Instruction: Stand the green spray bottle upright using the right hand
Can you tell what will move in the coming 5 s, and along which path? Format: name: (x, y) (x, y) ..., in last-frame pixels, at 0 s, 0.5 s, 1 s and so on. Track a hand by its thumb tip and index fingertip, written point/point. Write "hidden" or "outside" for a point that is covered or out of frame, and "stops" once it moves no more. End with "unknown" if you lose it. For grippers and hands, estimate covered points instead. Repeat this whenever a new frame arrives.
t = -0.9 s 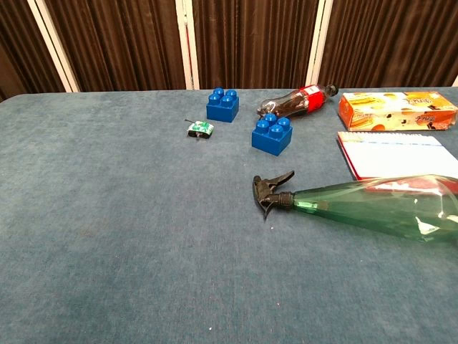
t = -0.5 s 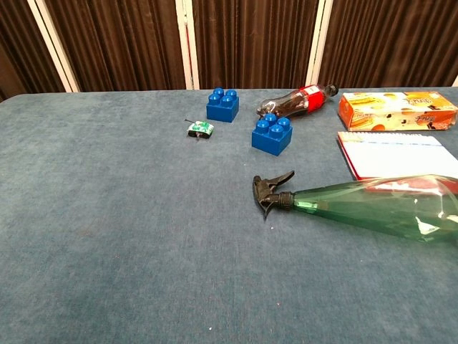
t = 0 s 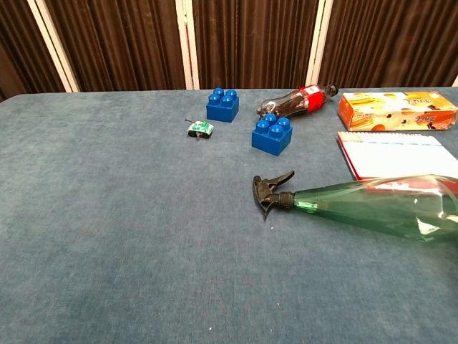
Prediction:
green spray bottle: (386, 204) (386, 204) (386, 203) (385, 199) (384, 197) (376, 185) (355, 151) (352, 94) (355, 95) (337, 137) (333, 153)
right robot hand: outside outside (379, 234)/(326, 172) (386, 232)/(340, 177) (382, 229)/(339, 176) (383, 218)/(340, 163) (347, 187)/(321, 118) (329, 118)/(320, 42) (332, 116)/(330, 37) (315, 176)/(307, 98) (312, 198)/(301, 119)

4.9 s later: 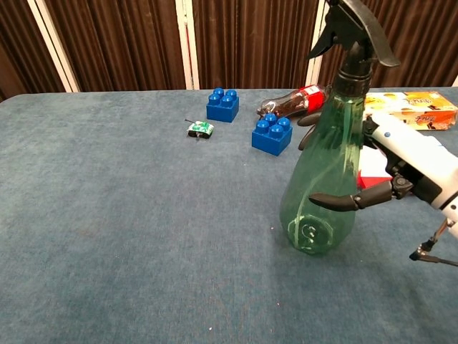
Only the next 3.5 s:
green spray bottle: (331, 153) (339, 153) (351, 152) (343, 149) (334, 145) (325, 142) (328, 143) (336, 146)
right robot hand: (310, 198)/(298, 123) (321, 200)/(312, 107) (336, 204)/(323, 109) (344, 201)/(332, 102) (355, 197)/(342, 95) (388, 190)/(364, 91) (444, 188)/(413, 97) outside

